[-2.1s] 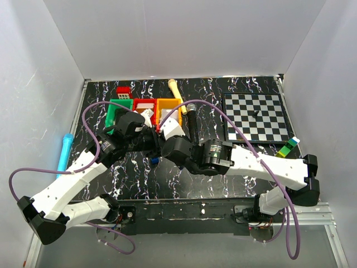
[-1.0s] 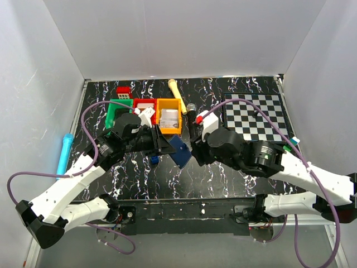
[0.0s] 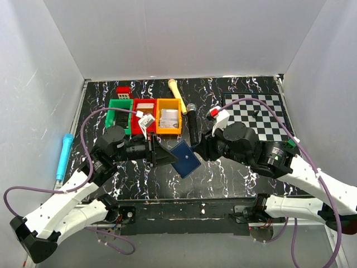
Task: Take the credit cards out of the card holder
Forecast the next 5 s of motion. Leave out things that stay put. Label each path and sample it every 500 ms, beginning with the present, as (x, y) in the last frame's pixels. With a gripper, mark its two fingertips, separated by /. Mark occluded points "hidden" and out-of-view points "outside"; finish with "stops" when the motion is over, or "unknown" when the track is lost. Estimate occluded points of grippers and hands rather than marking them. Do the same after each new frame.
blue card holder: (185, 159) (184, 173) (185, 175) (182, 179) (184, 175) (185, 173) (184, 171) (190, 160) hidden hidden hidden
robot's left gripper: (178, 159)/(178, 159) (176, 171)/(176, 173) (178, 172)/(177, 174) (176, 175)/(174, 176) (177, 172)/(176, 173) (178, 169)/(177, 171) (178, 166)/(177, 167) (173, 140)/(175, 158) (177, 140)/(185, 144) (183, 140)/(195, 142) (187, 137)/(199, 139)
robot's right gripper: (194, 148)/(200, 145) (197, 146)/(207, 140) (192, 155)/(199, 147) (191, 161)/(196, 151) (188, 163)/(192, 154) (185, 167)/(189, 158) (183, 165)/(183, 164) (189, 156)/(189, 156) (205, 137)/(206, 137) (204, 135)/(204, 135) (202, 137)/(203, 136)

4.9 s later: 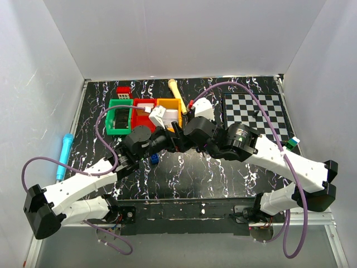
blue card holder: hidden hidden (195, 147) (192, 150) (188, 152) (184, 151) (181, 150) (185, 148) stops
robot's left gripper: (187, 137)/(199, 139) (187, 137)/(197, 138) (184, 138)/(191, 138) (187, 140)/(187, 140) (178, 143)/(178, 143) (177, 140)/(177, 140) (177, 141)/(177, 141) (176, 140)/(187, 144) (185, 145)/(198, 150) (184, 145)/(194, 150) (185, 147)/(186, 147)
robot's right gripper: (202, 136)/(203, 136) (203, 138)/(204, 137) (201, 140)/(202, 140) (201, 144)/(201, 143) (193, 151)/(196, 149) (189, 154)/(194, 152) (190, 153)/(191, 152) (194, 149)/(195, 149) (197, 149)/(198, 149) (194, 150)/(195, 149) (193, 150)/(194, 150)

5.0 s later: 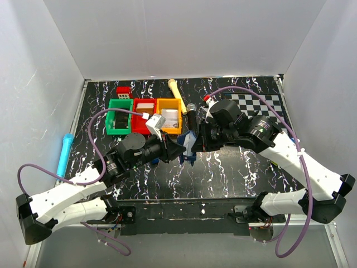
blue card holder: (187, 147) (182, 148) (183, 144) (182, 142) (183, 142) (184, 142) (183, 141) (184, 143) (187, 146) (192, 151) (193, 154)
robot's left gripper: (185, 147)/(185, 147) (179, 147)/(179, 147) (176, 146)/(176, 146) (170, 144)/(170, 144) (171, 144)/(171, 144) (171, 142)/(171, 142) (170, 141)/(170, 141) (169, 145)/(169, 145) (174, 145)/(174, 145) (190, 151)/(190, 151) (188, 154)/(188, 154)
robot's right gripper: (193, 150)/(194, 150) (189, 150)/(194, 148) (188, 149)/(195, 148) (207, 137)/(217, 131) (208, 139)/(217, 131) (202, 139)/(211, 130) (206, 142)/(211, 138) (209, 150)/(209, 150) (205, 164)/(205, 164) (201, 158)/(201, 158) (212, 160)/(212, 160)

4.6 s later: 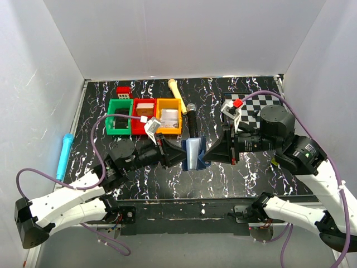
blue card holder: (195, 154) (192, 153) (190, 153) (189, 152) (193, 151) (191, 149) (189, 148) (187, 149) (186, 149) (189, 151) (194, 151)
robot's left gripper: (191, 154)/(191, 154) (185, 154)/(185, 154) (183, 154)/(183, 154) (185, 150)/(185, 150) (183, 150)/(183, 150) (180, 150)/(180, 150) (175, 148)/(175, 148) (174, 151)/(174, 151) (173, 151)/(173, 151) (176, 151)/(176, 151) (181, 149)/(182, 152)
robot's right gripper: (203, 157)/(203, 157) (214, 160)/(214, 160) (211, 160)/(214, 154) (207, 157)/(214, 145) (208, 149)/(218, 137) (208, 148)/(220, 138) (211, 147)/(221, 136) (210, 141)/(216, 134) (205, 144)/(211, 136) (202, 147)/(205, 139) (202, 144)/(202, 144)

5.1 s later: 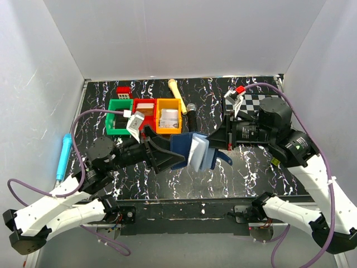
blue card holder: (195, 151) (200, 153) (203, 155) (202, 155) (200, 155) (195, 156) (190, 163) (189, 169) (187, 172) stops
robot's left gripper: (181, 147)/(185, 157) (191, 147)/(198, 157) (196, 147)/(205, 156) (196, 152)/(200, 156) (192, 151)/(192, 151) (182, 153)/(182, 153) (182, 159)/(182, 159) (177, 169)/(177, 169) (179, 168)/(179, 168) (174, 171)/(180, 171) (162, 162)/(171, 162)
robot's right gripper: (201, 142)/(202, 142) (207, 146)/(207, 146) (208, 147)/(208, 147) (207, 148)/(207, 148) (207, 147)/(207, 147) (212, 145)/(220, 142) (194, 163)/(194, 163) (193, 164)/(193, 164) (191, 168)/(191, 168) (193, 170)/(193, 170) (194, 170)/(194, 170)

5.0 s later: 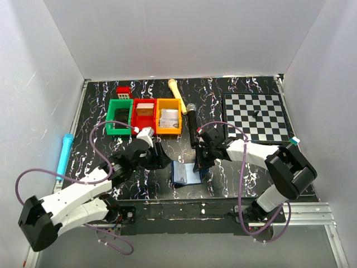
robot's left gripper: (162, 161)/(170, 160) (182, 168)/(184, 169) (176, 176)/(179, 176) (176, 177)/(178, 176) (172, 176)/(176, 176) (170, 174)/(179, 174) (171, 168)/(177, 168) (164, 172)/(164, 172) (166, 172)/(166, 172) stops
robot's right gripper: (194, 170)/(194, 170) (195, 170)/(195, 170) (196, 169)/(196, 169) (196, 169)/(196, 169) (202, 169)/(202, 169) (194, 159)/(195, 159) (179, 161)/(187, 159) (174, 162)/(177, 162) (175, 167)/(180, 168) (175, 169)/(181, 170) (175, 170)/(179, 171)

